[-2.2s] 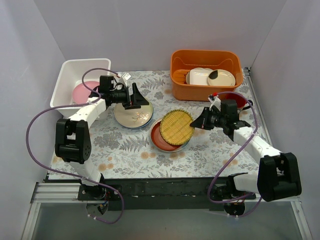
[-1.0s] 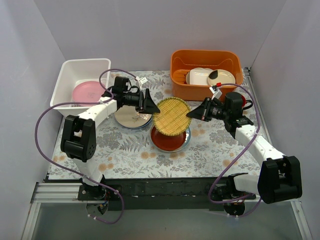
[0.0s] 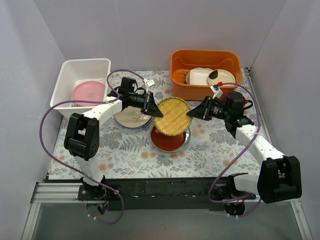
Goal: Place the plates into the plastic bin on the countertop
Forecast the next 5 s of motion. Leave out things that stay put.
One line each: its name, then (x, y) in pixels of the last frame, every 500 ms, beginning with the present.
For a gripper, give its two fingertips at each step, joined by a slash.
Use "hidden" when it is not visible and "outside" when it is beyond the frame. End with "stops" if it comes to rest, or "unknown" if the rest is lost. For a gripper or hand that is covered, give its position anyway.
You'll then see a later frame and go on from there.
yellow woven plate: (173, 116) (173, 117) (173, 114) (171, 109) (166, 102) (153, 93) (134, 83) (116, 75) (103, 75) (90, 77) (85, 80)
robot's left gripper: (163, 116)/(163, 116) (163, 117)/(164, 117) (162, 116)/(163, 116) (162, 110)/(162, 110) (156, 103)/(157, 103) (144, 95)/(145, 95) (127, 85)/(128, 85) (109, 81)/(110, 80) (98, 82)/(99, 81) (85, 87)/(85, 86) (79, 88)/(80, 87)
robot's right gripper: (187, 113)/(188, 113) (184, 111)/(190, 112) (185, 111)/(192, 113) (186, 111)/(193, 113) (187, 111)/(194, 113) (187, 111)/(194, 113) (188, 112)/(195, 114) stops

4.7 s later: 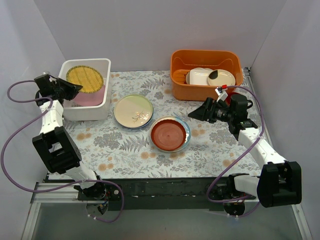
yellow woven plate: (85, 79) (86, 81) (87, 82) (89, 86) (89, 90) (90, 92) stops
robot's left gripper: (81, 88)/(81, 86) (79, 88)/(80, 87) (79, 90)/(80, 89) (85, 93)/(86, 92) (85, 96)/(86, 95) (83, 100)/(88, 94) (76, 101)/(87, 89) (74, 97)/(86, 84) (79, 93)/(91, 81) (90, 85)/(102, 74) (100, 81)/(112, 71)
robot's right gripper: (189, 114)/(196, 116) (189, 114)/(196, 116) (189, 115)/(196, 117) (189, 116)/(196, 118) (189, 118)/(196, 120) (189, 118)/(196, 121) (188, 119)/(196, 121) (188, 119)/(195, 121) (188, 123)/(194, 126) (185, 129)/(190, 130) (182, 132)/(188, 133)

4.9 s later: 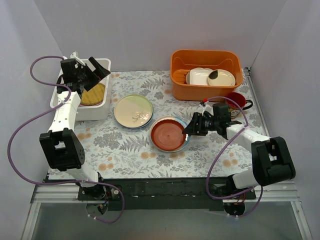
red scalloped plate: (169, 135) (168, 135) (168, 135) (168, 134) (169, 134) (170, 132) (170, 128) (172, 124) stops
robot's left gripper: (98, 82)/(110, 72) (124, 80)/(137, 74) (137, 82)/(150, 80) (143, 85)/(156, 84) (143, 86)/(156, 86) (145, 91)/(157, 91) (152, 103)/(163, 104) (156, 113)/(166, 114) (161, 119)/(168, 120) (165, 121)/(166, 121) (166, 121)/(167, 121)
robot's right gripper: (182, 132)/(188, 133) (181, 132)/(185, 133) (180, 133)/(183, 133) (182, 133)/(182, 133) (182, 133)/(182, 133) (183, 132)/(183, 132) (184, 128)/(184, 128) (186, 123)/(186, 123) (187, 122)/(187, 122) stops

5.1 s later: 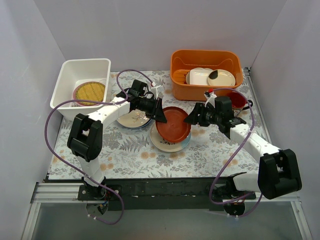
red scalloped plate: (173, 125) (173, 123) (173, 115) (168, 104) (147, 89) (125, 81) (106, 81) (99, 77) (94, 76) (88, 78) (86, 81)
robot's left gripper: (166, 121)/(167, 122) (166, 121)/(167, 121) (166, 113)/(167, 113) (161, 101)/(163, 101) (139, 89)/(141, 89) (117, 82)/(118, 81) (100, 85)/(101, 83) (94, 84)/(95, 83) (87, 83)/(88, 82) (80, 85)/(81, 83) (80, 87)/(81, 85)
robot's right gripper: (184, 120)/(191, 121) (183, 120)/(193, 121) (183, 120)/(194, 122) (184, 120)/(195, 121) (184, 120)/(195, 121) (185, 123)/(197, 124) (188, 120)/(200, 120) (185, 114)/(196, 115) (182, 114)/(192, 115) (180, 114)/(190, 115) (180, 114)/(189, 115)

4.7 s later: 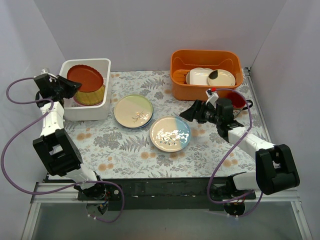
red scalloped plate: (85, 79) (87, 83) (89, 88) (90, 92) stops
robot's left gripper: (80, 85)/(81, 84) (81, 91)/(82, 89) (85, 94)/(86, 92) (81, 99)/(90, 86) (77, 92)/(86, 79) (75, 89)/(84, 75) (95, 81)/(105, 72) (122, 79)/(130, 75) (135, 86)/(145, 83) (138, 93)/(150, 90) (146, 100)/(159, 99)
robot's right gripper: (180, 114)/(189, 115) (179, 115)/(188, 116) (178, 115)/(186, 117) (177, 116)/(185, 118) (176, 117)/(185, 119) (177, 118)/(185, 120) (180, 120)/(190, 121) (182, 125)/(191, 127) (182, 124)/(184, 124) (183, 123)/(183, 123) (187, 124)/(187, 124)

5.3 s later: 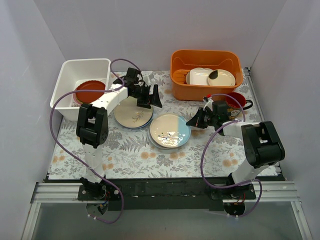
robot's left gripper: (151, 108)/(162, 107) (152, 109)/(161, 108) (149, 120)/(161, 117) (150, 121)/(162, 117) (149, 128)/(161, 123) (154, 134)/(165, 129) (156, 136)/(164, 131) (161, 137)/(165, 134) (165, 133)/(167, 132) stops

